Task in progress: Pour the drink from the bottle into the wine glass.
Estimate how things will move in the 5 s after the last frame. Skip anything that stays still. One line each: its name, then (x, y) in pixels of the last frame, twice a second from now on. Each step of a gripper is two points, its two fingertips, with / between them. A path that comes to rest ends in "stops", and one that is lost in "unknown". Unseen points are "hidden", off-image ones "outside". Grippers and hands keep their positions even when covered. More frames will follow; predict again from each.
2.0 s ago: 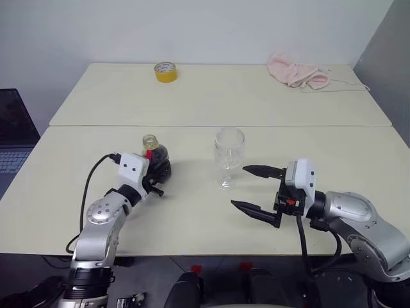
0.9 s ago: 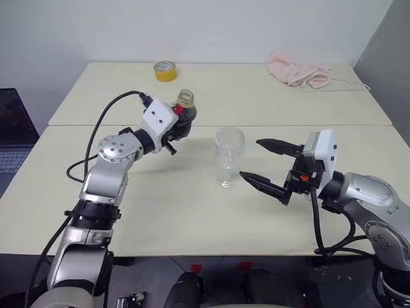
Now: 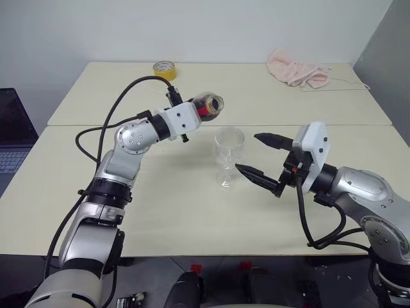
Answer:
clear plastic drink bottle: (202, 108) (209, 107) (209, 105) (208, 102) (208, 101) (208, 100) (208, 101) (209, 101) (207, 98) stops
left gripper: (195, 98)/(202, 117) (206, 94)/(204, 113) (211, 93)/(202, 110) (213, 90)/(203, 108) (215, 88)/(203, 106) (215, 88)/(203, 106) (215, 89)/(203, 107) (217, 89)/(205, 107) (214, 85)/(202, 103) stops

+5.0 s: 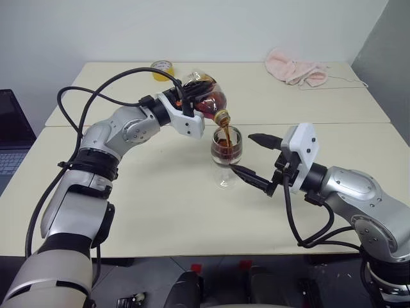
clear plastic drink bottle: (206, 96) (205, 96) (205, 96) (204, 93) (204, 98) (183, 111) (159, 130) (144, 144) (141, 146) stops
left gripper: (213, 83)/(201, 101) (212, 83)/(201, 101) (212, 83)/(201, 101) (210, 81)/(199, 99) (209, 86)/(199, 104) (182, 103)/(186, 117) (152, 128)/(171, 134) (136, 141)/(156, 146) (133, 143)/(153, 147) (129, 141)/(158, 146) (130, 142)/(159, 146)
right gripper: (248, 136)/(229, 165) (248, 137)/(229, 165) (247, 137)/(229, 167) (247, 137)/(229, 167) (246, 139)/(228, 168) (245, 144)/(228, 175) (243, 150)/(229, 182) (241, 147)/(227, 181) (239, 144)/(224, 179) (238, 146)/(224, 180) (240, 150)/(227, 183)

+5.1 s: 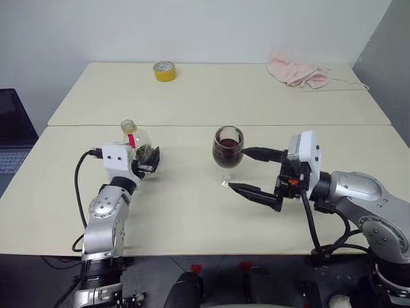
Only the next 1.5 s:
left gripper: (130, 142)/(159, 146) (130, 153)/(159, 158) (131, 165)/(160, 172) (131, 171)/(160, 178)
right gripper: (241, 151)/(227, 184) (254, 156)/(238, 183) (271, 162)/(251, 181) (290, 161)/(266, 174)

